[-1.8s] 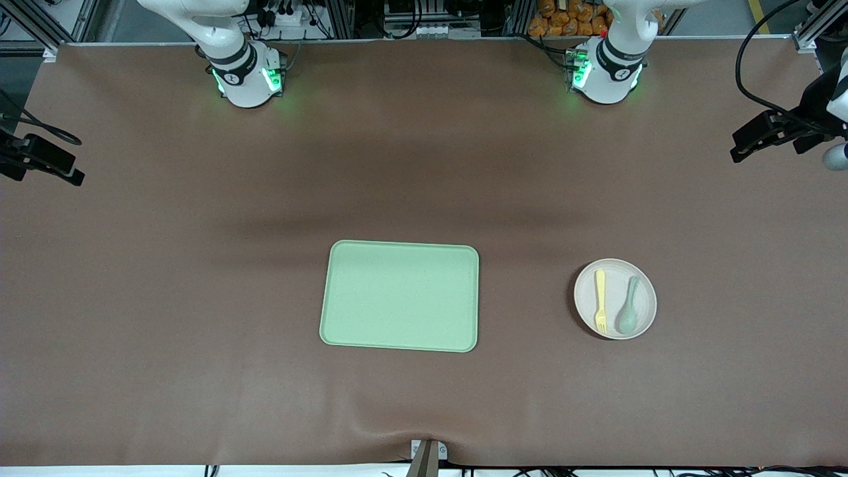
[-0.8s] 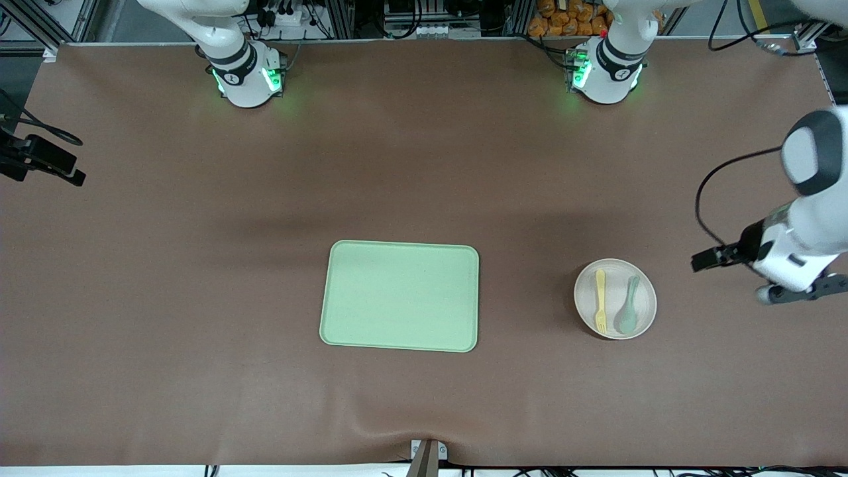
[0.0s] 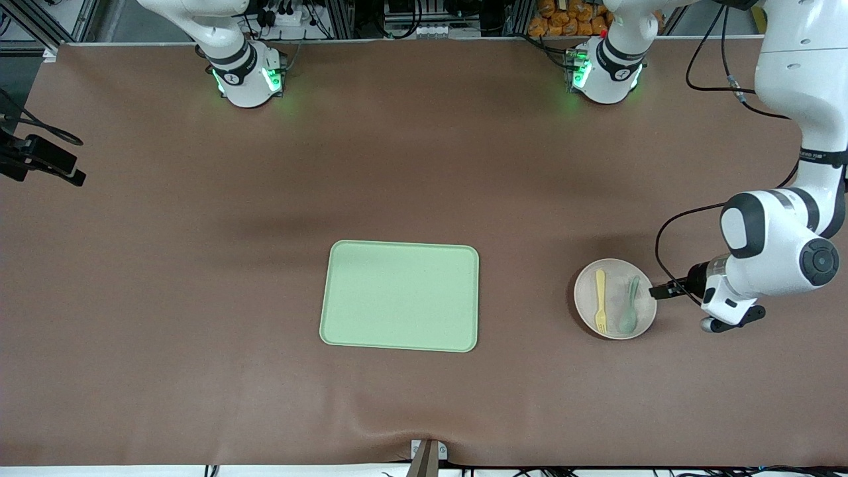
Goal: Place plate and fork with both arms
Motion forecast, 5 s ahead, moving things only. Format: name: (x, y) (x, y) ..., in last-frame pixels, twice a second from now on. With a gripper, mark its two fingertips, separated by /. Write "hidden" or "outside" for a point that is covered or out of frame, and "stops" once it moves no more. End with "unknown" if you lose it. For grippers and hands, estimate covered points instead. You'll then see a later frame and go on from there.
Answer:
round beige plate: (615, 299) (615, 299) (613, 299) (611, 309) (591, 314) (521, 302) (462, 291) (434, 287) (432, 292) stops
yellow fork: (600, 301) (600, 301) (599, 301) (603, 310) (589, 315) (519, 302) (461, 292) (432, 288) (430, 294) stops
pale green spoon: (629, 305) (629, 305) (628, 305) (627, 312) (608, 316) (539, 307) (480, 298) (451, 294) stops
robot's left gripper: (652, 293)/(677, 285) (642, 301)/(664, 293) (646, 300)/(654, 297) (647, 301)/(649, 300) (635, 307)/(636, 306) (581, 309)/(583, 309) (489, 282)/(491, 282) (472, 287)/(474, 287) (464, 292)/(470, 293) (465, 305)/(497, 308) (635, 269)/(686, 267)
robot's right gripper: (27, 176)/(81, 181) (27, 176)/(81, 181) (27, 176)/(81, 181) (27, 176)/(81, 181) (27, 176)/(81, 181) (28, 176)/(82, 181) (32, 177)/(86, 181) (68, 184)/(123, 183) (98, 198)/(154, 193) (98, 198)/(153, 193) (128, 216)/(180, 211)

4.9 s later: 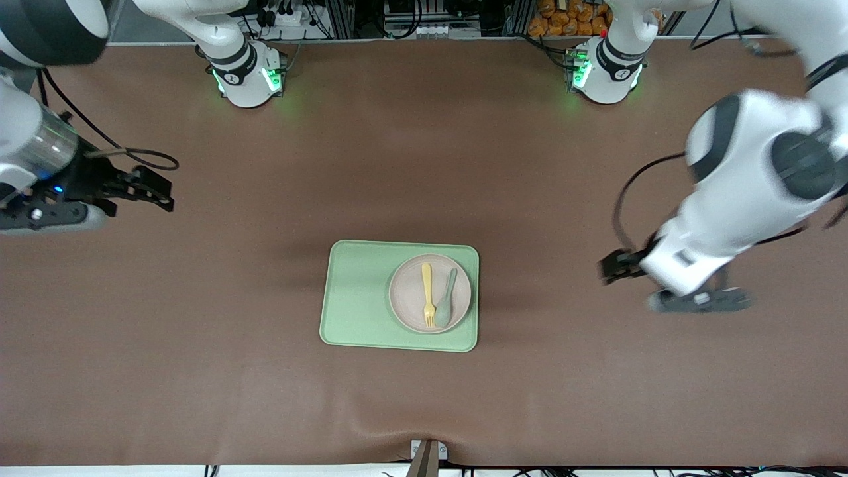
robot's left gripper: (609, 279)/(658, 278) (726, 197)/(786, 191) (753, 177)/(814, 174) (751, 164)/(808, 159) (720, 159)/(776, 155) (720, 159)/(776, 154) (722, 160)/(778, 155) (721, 160)/(777, 155) (724, 161)/(780, 155) (726, 160)/(783, 155) (719, 164)/(776, 160)
robot's right gripper: (118, 212)/(171, 207) (178, 233)/(225, 226) (258, 269)/(301, 260) (306, 285)/(345, 279) (363, 292)/(399, 281) (401, 281)/(433, 263) (405, 285)/(437, 268) (404, 284)/(436, 268) (407, 280)/(439, 266) (406, 286)/(432, 277) (414, 285)/(435, 279)

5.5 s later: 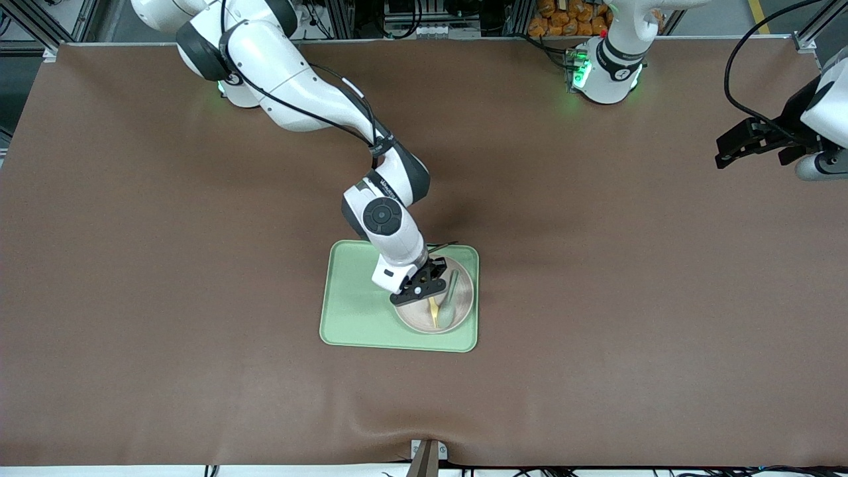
yellow fork: (432, 297) (430, 298) (422, 297) (410, 295) (391, 296) (373, 298) (366, 297) (360, 297) (353, 298) stops
robot's right gripper: (423, 285)/(430, 283) (426, 285)/(429, 284) (413, 284)/(416, 284) (399, 281)/(401, 281) (367, 288)/(370, 289) (366, 283)/(369, 284) (364, 283)/(366, 283) (358, 282)/(360, 283) (348, 284)/(358, 286) (332, 279)/(364, 285) (288, 277)/(325, 278)

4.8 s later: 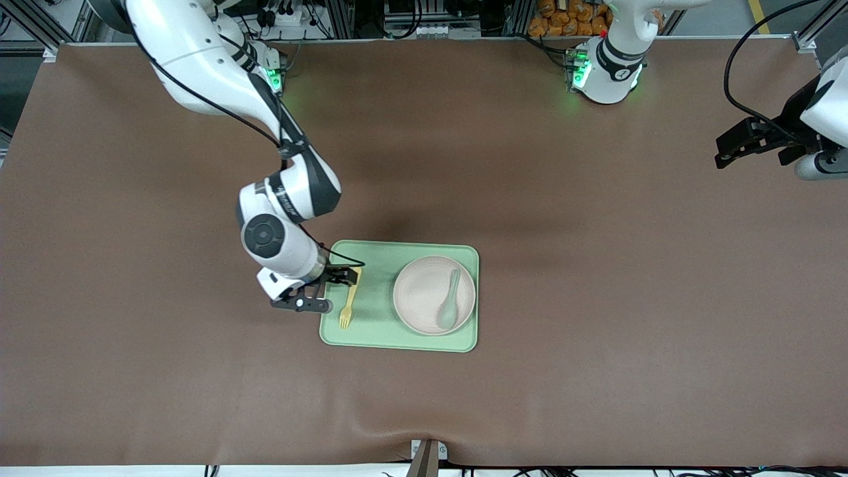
robot's right gripper: (314, 279)/(349, 282) (238, 272)/(276, 271) (146, 239)/(189, 239) (68, 195)/(119, 192) (54, 183)/(109, 181) (45, 182)/(101, 181) (49, 186)/(104, 184) (45, 185)/(101, 184) (45, 185)/(100, 184) (37, 184)/(92, 185) (35, 184)/(90, 185)

